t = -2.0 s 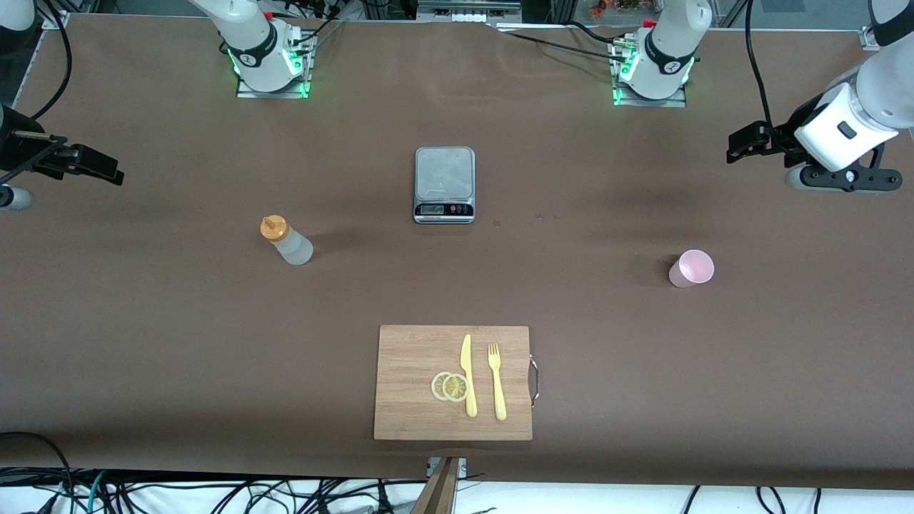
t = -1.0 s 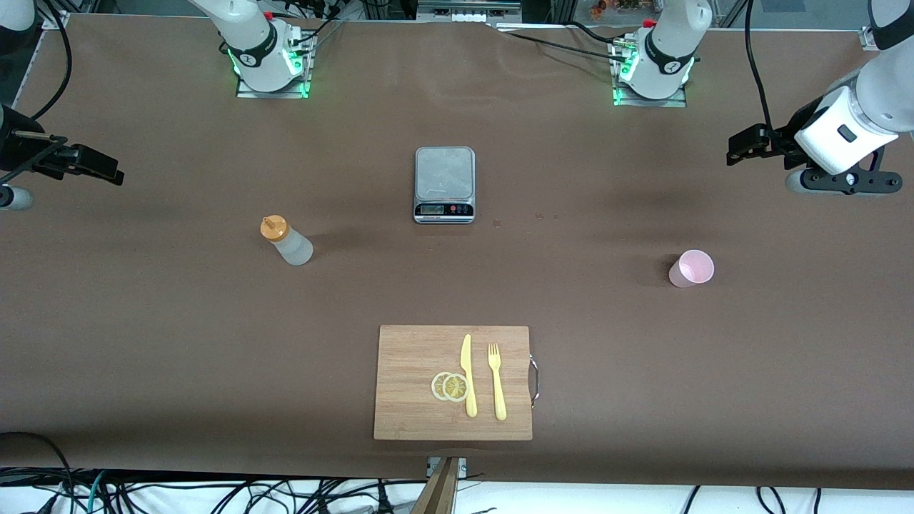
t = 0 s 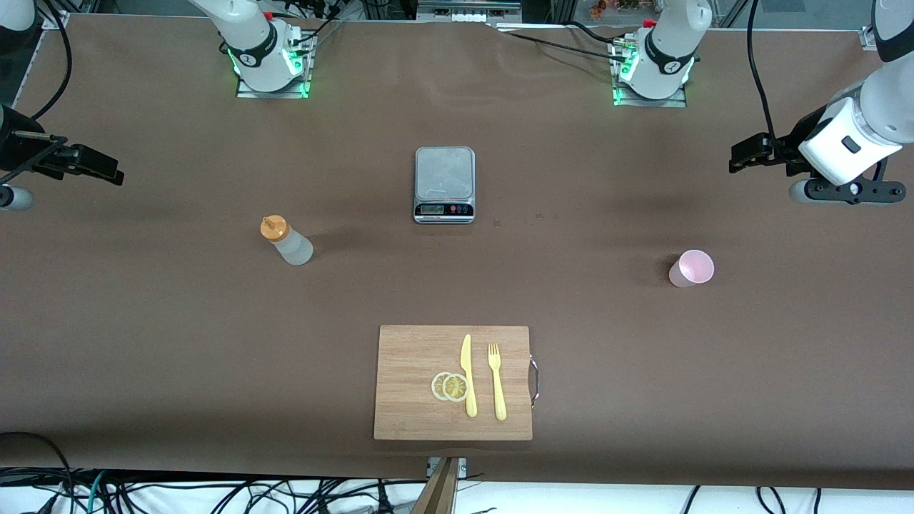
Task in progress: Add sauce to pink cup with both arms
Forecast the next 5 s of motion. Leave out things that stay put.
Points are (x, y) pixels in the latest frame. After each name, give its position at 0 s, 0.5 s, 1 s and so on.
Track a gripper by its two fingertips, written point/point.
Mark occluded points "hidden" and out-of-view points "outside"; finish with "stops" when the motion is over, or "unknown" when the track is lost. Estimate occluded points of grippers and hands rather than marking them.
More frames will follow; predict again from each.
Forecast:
pink cup: (691, 268) (691, 268) (691, 268) (691, 268) (691, 268) (691, 268) (685, 269) (671, 270) (567, 227) (491, 195) (460, 174)
robot's left gripper: (733, 167)/(785, 170) (743, 184)/(794, 185) (736, 237)/(781, 239) (718, 267)/(759, 270) (700, 263)/(738, 268) (694, 262)/(727, 266) (705, 264)/(711, 265) (702, 272)/(703, 272) (582, 226)/(583, 226) (504, 187)/(505, 188) (474, 170)/(475, 170)

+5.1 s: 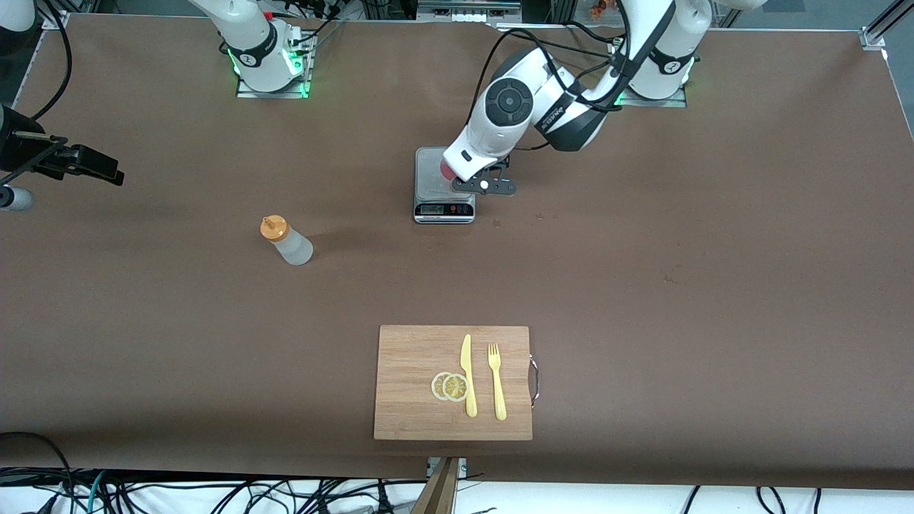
sauce bottle with orange cap: (287, 241) (287, 241) (287, 241) (287, 241) (287, 241) (287, 241) (287, 241) (287, 240) (285, 240) (299, 231) (328, 207)
robot's left gripper: (471, 167)/(472, 167) (466, 166)/(467, 166) (460, 167)/(467, 167) (453, 174)/(490, 173) (547, 192)/(597, 191) (697, 204)/(750, 203) (745, 183)/(798, 182) stops
robot's right gripper: (64, 174)/(118, 180) (90, 196)/(140, 189) (134, 232)/(165, 205) (197, 257)/(202, 219) (248, 257)/(249, 219) (267, 253)/(267, 216) (295, 253)/(294, 216) (301, 248)/(299, 225) (300, 244)/(297, 229) (309, 239)/(305, 223) (337, 214)/(335, 197)

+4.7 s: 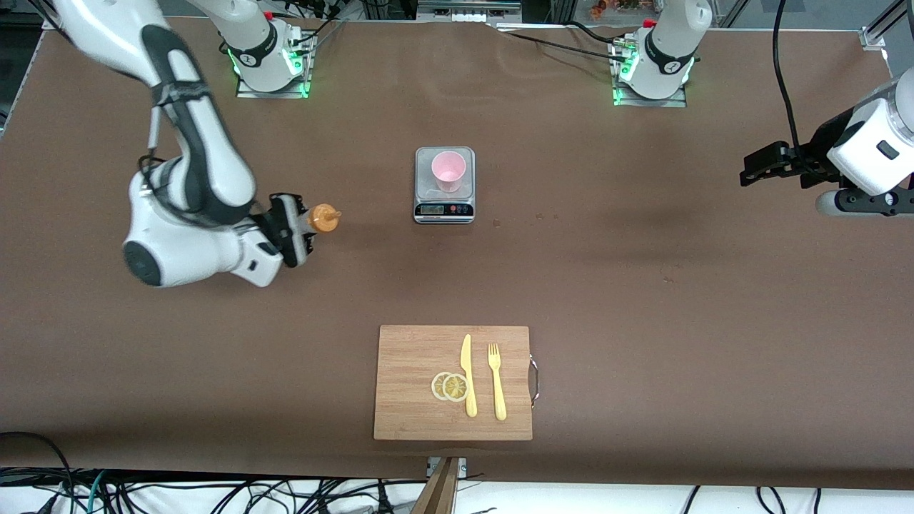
sauce bottle with orange cap: (308, 223) (341, 197) (367, 178) (383, 170) (387, 169) (382, 178) (348, 213) (311, 246) (291, 262) stops
robot's right gripper: (318, 229)/(314, 212) (350, 206)/(348, 189) (372, 189)/(373, 173) (379, 182)/(380, 167) (384, 182)/(384, 166) (382, 189)/(383, 173) (369, 220)/(368, 203) (307, 256)/(305, 240) (307, 269)/(305, 253) stops

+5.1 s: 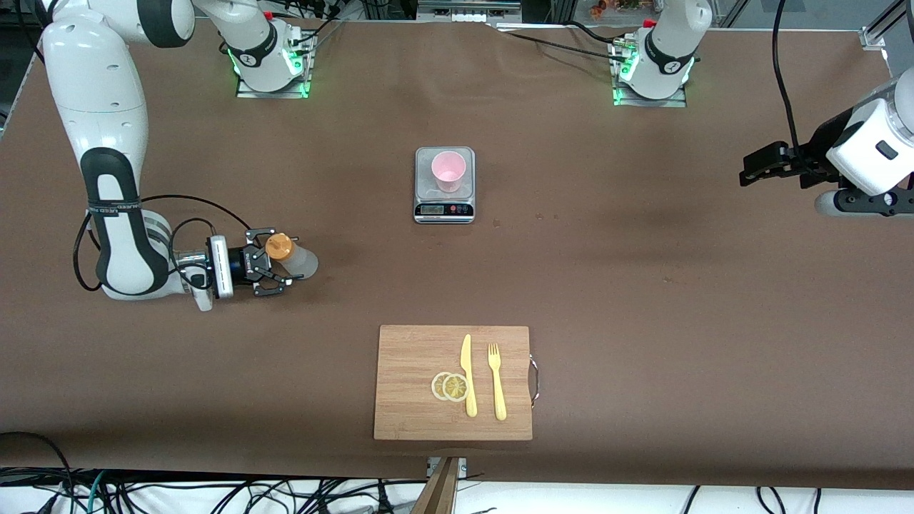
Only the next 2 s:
robot's right gripper: (304, 273)/(300, 240) (260, 266)/(254, 227) (184, 257)/(198, 218) (147, 230)/(189, 210) (107, 191)/(158, 188)

